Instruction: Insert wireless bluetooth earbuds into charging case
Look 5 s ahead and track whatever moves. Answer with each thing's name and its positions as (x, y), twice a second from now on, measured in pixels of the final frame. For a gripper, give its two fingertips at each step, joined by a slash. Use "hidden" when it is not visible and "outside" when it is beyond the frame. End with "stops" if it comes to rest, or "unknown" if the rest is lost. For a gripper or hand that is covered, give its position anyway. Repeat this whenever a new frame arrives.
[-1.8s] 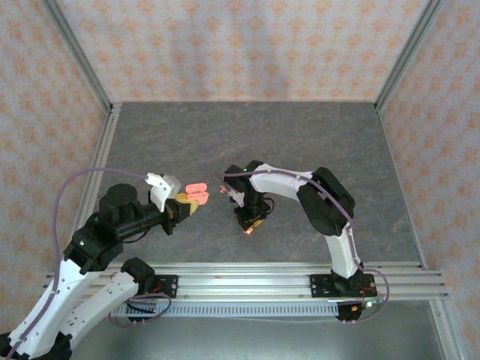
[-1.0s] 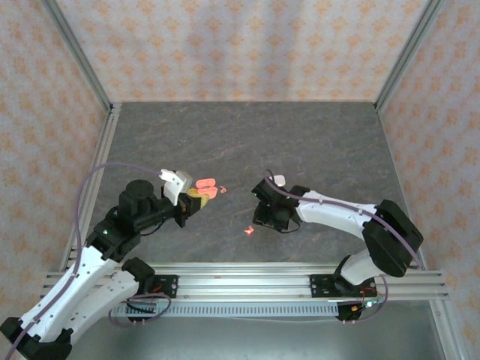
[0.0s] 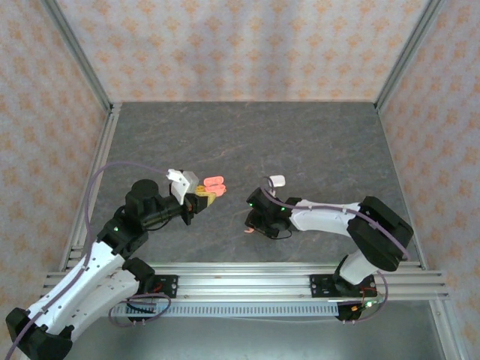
pink charging case: (215, 186) (215, 187) (216, 188) (218, 190) (223, 194) (228, 198) (232, 198) (236, 198) stops
pink earbud: (249, 230) (249, 230) (249, 230) (249, 227) (250, 210) (251, 193) (247, 188) (244, 191) (242, 194) (241, 197) (241, 200)
robot's left gripper: (211, 191)/(212, 192) (212, 191)/(213, 193) (212, 192)/(213, 193) (213, 194)/(214, 195) (214, 197)/(215, 199) (222, 203)/(223, 204) (228, 202)/(229, 203) (232, 201)/(233, 203) stops
robot's right gripper: (248, 227)/(258, 230) (248, 230)/(257, 232) (248, 231)/(255, 232) (252, 228)/(255, 227) (259, 205)/(260, 205) (257, 186)/(258, 185) (247, 189)/(247, 188) (244, 191)/(244, 190) (244, 196)/(245, 195) (242, 201)/(243, 200) (242, 207)/(244, 197)

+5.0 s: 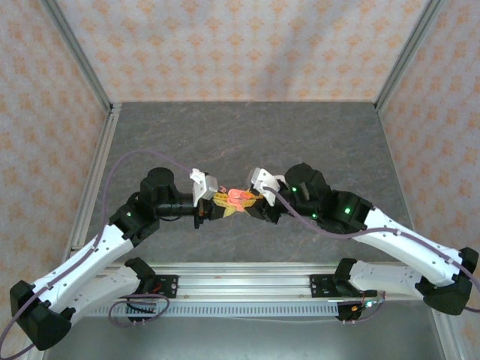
pink charging case: (238, 200) (235, 196) (231, 194) (224, 195) (215, 195) (207, 195) stops
pink earbud: (241, 200) (239, 199) (235, 196) (229, 196) (221, 196) (213, 196) stops
robot's left gripper: (234, 203)/(234, 205) (230, 200)/(231, 202) (227, 198)/(227, 199) (221, 199)/(221, 201) (211, 199)/(212, 200) (202, 201)/(202, 202) stops
robot's right gripper: (242, 207)/(244, 197) (245, 204)/(249, 193) (237, 194)/(241, 188) (231, 196)/(234, 192) (248, 162)/(254, 160) (232, 177)/(238, 177) (218, 183)/(226, 183) (218, 193)/(227, 192) (231, 193)/(240, 191) (226, 186)/(234, 184) (220, 191)/(228, 190)

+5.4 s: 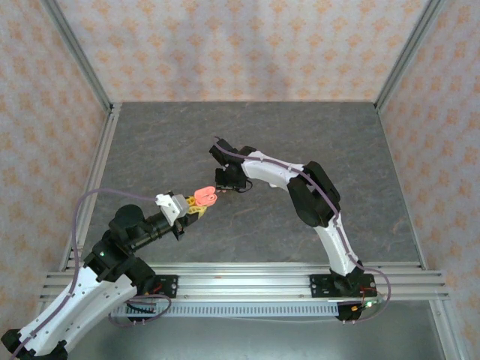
pink charging case: (205, 196) (209, 196) (215, 194) (241, 193) (266, 185) (268, 179) (270, 174) stops
pink earbud: (211, 197) (215, 197) (221, 196) (247, 196) (271, 187) hidden hidden hidden hidden hidden hidden
pink earbud: (221, 190) hidden hidden hidden (288, 156) (278, 161) (268, 166) (265, 167) (265, 171) stops
robot's left gripper: (202, 202)/(203, 204) (203, 203)/(204, 205) (212, 199)/(213, 201) (238, 197)/(238, 199) (263, 189)/(264, 190) (268, 181)/(269, 182) (270, 177)/(271, 178) stops
robot's right gripper: (219, 190)/(226, 189) (220, 190)/(223, 190) (233, 180)/(233, 180) (263, 162)/(263, 162) (291, 156)/(291, 155) (279, 165)/(279, 165) (269, 169)/(270, 168) (268, 170)/(268, 169) (266, 174)/(267, 173) (265, 176)/(267, 173) (262, 182)/(267, 175)

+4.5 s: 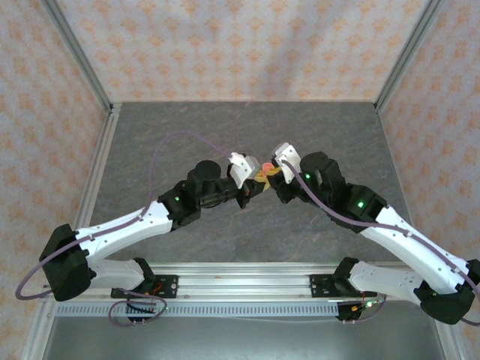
pink charging case: (270, 173) (270, 172) (268, 169) (267, 173) (266, 176) (257, 185) (235, 202) (229, 211) (228, 214) stops
robot's left gripper: (269, 175)/(270, 177) (269, 175)/(270, 177) (266, 172)/(267, 173) (263, 178)/(264, 179) (262, 179)/(262, 181) (258, 177)/(259, 178) (231, 200)/(232, 201) (222, 211)/(233, 217) (185, 162)/(212, 170) (139, 176)/(167, 175) (139, 170)/(167, 169)
robot's right gripper: (265, 176)/(267, 173) (263, 182)/(267, 175) (270, 170)/(277, 161) (272, 152)/(279, 149) (260, 163)/(262, 163) (266, 169)/(268, 168) (295, 181)/(314, 181) (318, 187)/(348, 190) (333, 181)/(362, 187) (334, 176)/(362, 181) (325, 170)/(352, 172)

